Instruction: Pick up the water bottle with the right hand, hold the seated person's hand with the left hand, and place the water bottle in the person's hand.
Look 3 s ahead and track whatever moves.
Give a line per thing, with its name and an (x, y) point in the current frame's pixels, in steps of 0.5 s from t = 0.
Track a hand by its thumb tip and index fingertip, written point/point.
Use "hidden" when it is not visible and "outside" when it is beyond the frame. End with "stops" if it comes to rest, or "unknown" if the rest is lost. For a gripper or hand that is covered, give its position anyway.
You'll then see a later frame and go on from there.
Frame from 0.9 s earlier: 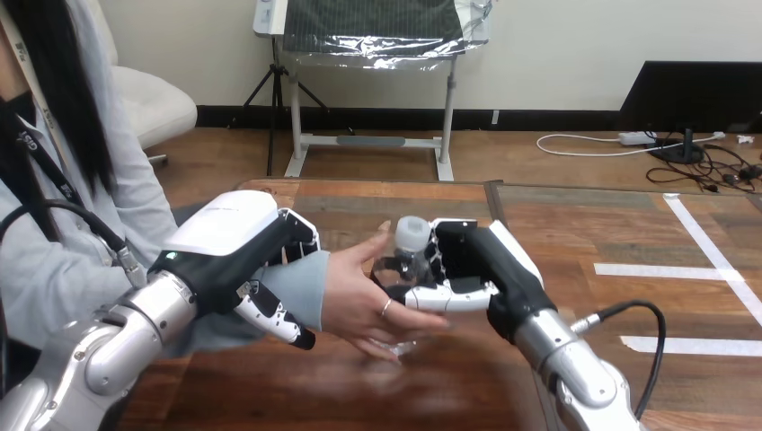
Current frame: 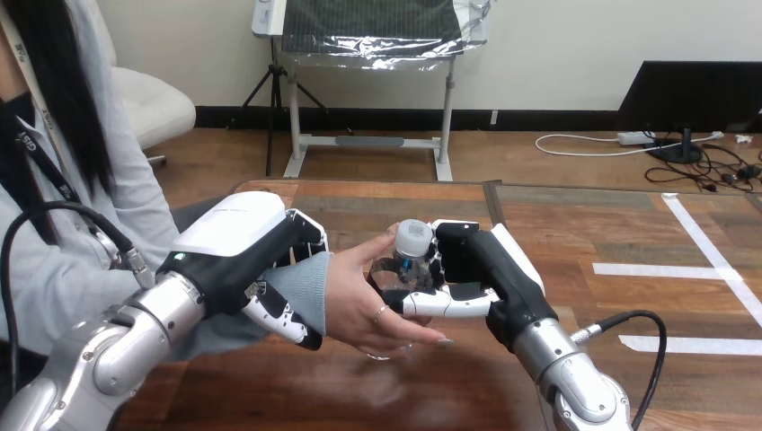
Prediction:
clear water bottle with white cap: (396, 295) (396, 290) (396, 287) (393, 285) (390, 282) (387, 280) (385, 279)
left robot hand: (316, 344)/(325, 252) (318, 343)/(326, 251) (320, 341)/(329, 249) (319, 341)/(330, 249) (328, 341)/(341, 236) (337, 341)/(353, 222) (344, 341)/(362, 212)
right robot hand: (387, 298)/(416, 256) (386, 293)/(416, 251) (385, 289)/(416, 248) (382, 289)/(412, 248) (379, 287)/(408, 240) (375, 284)/(403, 231) (373, 282)/(400, 225)
human hand: (395, 229)/(450, 341) (395, 223)/(450, 339) (395, 220)/(451, 338) (392, 219)/(450, 338) (386, 219)/(443, 337) (380, 218)/(436, 336) (375, 218)/(430, 335)

